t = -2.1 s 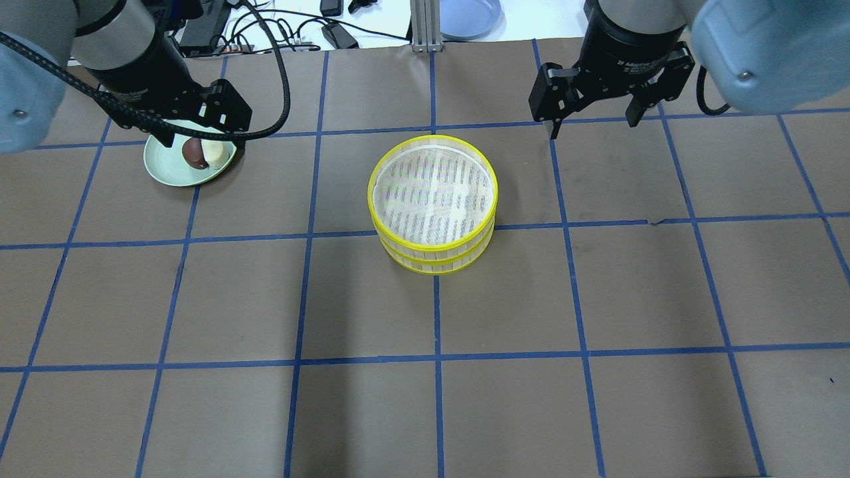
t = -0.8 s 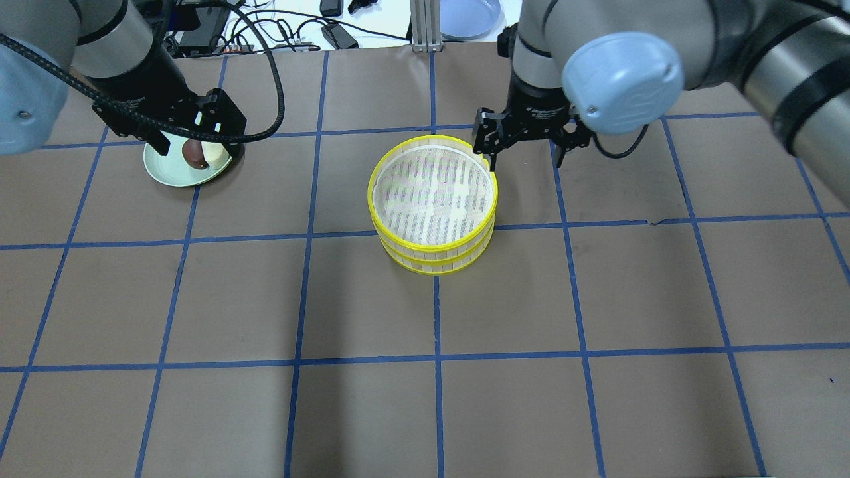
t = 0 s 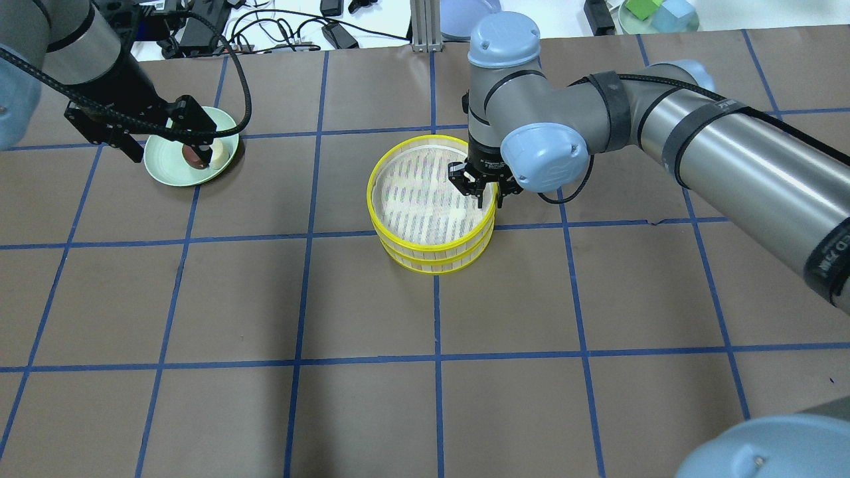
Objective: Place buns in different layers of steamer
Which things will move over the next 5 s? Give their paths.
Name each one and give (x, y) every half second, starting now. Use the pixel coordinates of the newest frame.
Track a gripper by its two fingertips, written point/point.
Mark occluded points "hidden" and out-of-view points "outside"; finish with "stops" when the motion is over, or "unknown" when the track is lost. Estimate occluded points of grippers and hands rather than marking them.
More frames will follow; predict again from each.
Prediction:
yellow-rimmed steamer tray: (433, 199) (439, 196) (480, 184) (567, 191) (628, 197) (631, 199) (632, 200) (632, 198) (631, 195) (627, 194) (622, 191)
white bun: (214, 151) (214, 151) (214, 151) (214, 151) (214, 151) (213, 150) (213, 149) (212, 144) (262, 132) (360, 140) (415, 173)
robot's left gripper: (145, 158)/(208, 158) (134, 139)/(190, 139) (162, 124)/(206, 139) (184, 133)/(215, 155) (199, 134)/(224, 160) (208, 143)/(227, 165) (213, 151)/(218, 157) (207, 140)/(211, 143) (253, 117)/(258, 118) (361, 130)/(366, 129) (425, 174)/(430, 173)
robot's right gripper: (477, 202)/(501, 201) (504, 183)/(509, 182) (613, 167)/(619, 167) (686, 177)/(692, 176) (698, 179)/(703, 178) (704, 179)/(709, 178) (701, 180)/(707, 179) (700, 179)/(705, 178) (698, 176)/(704, 175) (696, 176)/(701, 175) (688, 173)/(694, 172)

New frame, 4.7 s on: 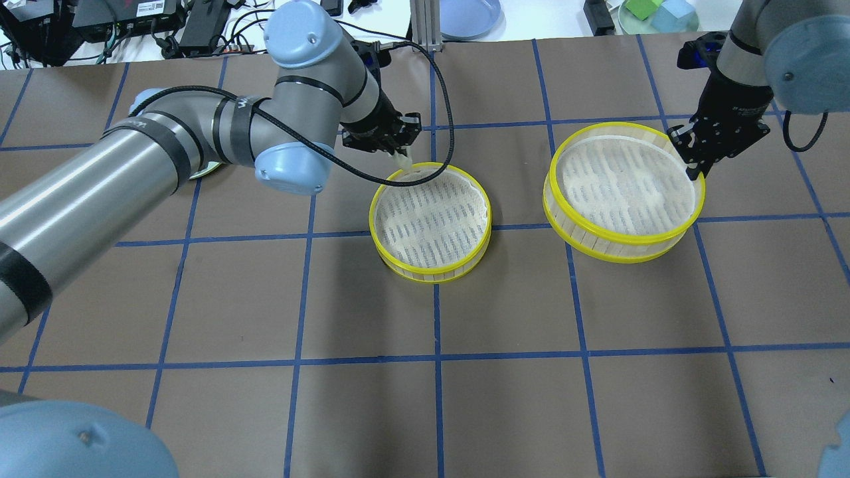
yellow-rimmed steamer tray: (624, 193) (621, 190) (618, 186) (571, 186) (494, 192) (439, 202) (432, 204) stops
white bun: (402, 159) (425, 186) (434, 210) (438, 222) (438, 222) hidden hidden hidden hidden hidden hidden
brown bun: hidden hidden hidden hidden hidden (194, 155) (194, 155) (194, 157) (225, 144) (265, 125) (306, 107)
robot's left gripper: (398, 153)/(403, 152) (426, 185)/(441, 181) (401, 195)/(444, 182) (316, 174)/(363, 169) (205, 157)/(253, 150) (156, 143)/(201, 131) (167, 146)/(209, 132) (180, 158)/(214, 147) (188, 153)/(197, 150) (205, 123)/(211, 119) (301, 101)/(305, 98)
robot's right gripper: (691, 175)/(697, 174) (687, 173)/(692, 172) (685, 168)/(691, 168) (660, 166)/(665, 165) (546, 188)/(551, 188) (493, 205)/(498, 205) (494, 201)/(499, 201) (495, 204)/(500, 204) (488, 179)/(520, 179) (507, 130)/(578, 134) (540, 132)/(616, 138)

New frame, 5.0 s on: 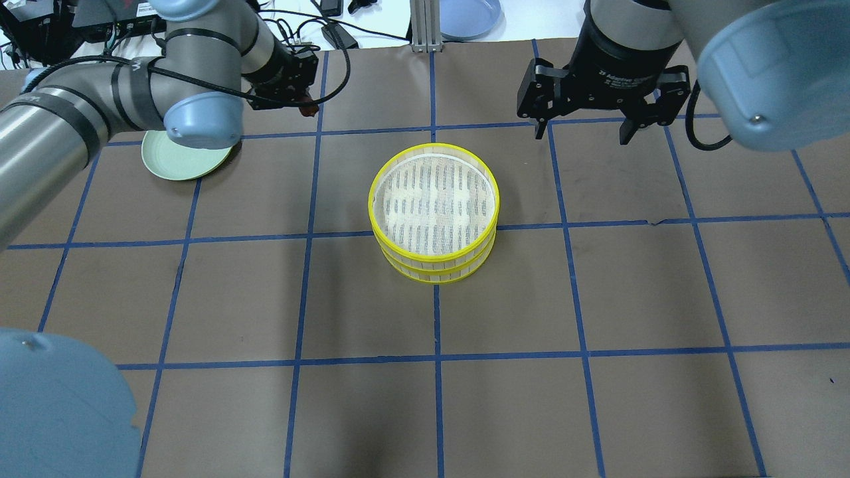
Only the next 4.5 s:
brown bun: (307, 106) (395, 142) (441, 162) (449, 165) stops
robot's left gripper: (303, 102)/(307, 98) (404, 138)/(409, 134) (428, 168)/(442, 156) (411, 174)/(450, 140) (324, 136)/(370, 113) (222, 125)/(274, 111) (165, 144)/(227, 139) (144, 151)/(213, 152) (139, 170)/(211, 169) (145, 185)/(216, 184)
robot's right gripper: (541, 132)/(617, 138) (557, 132)/(633, 128) (559, 129)/(635, 125) (561, 128)/(638, 124) stops

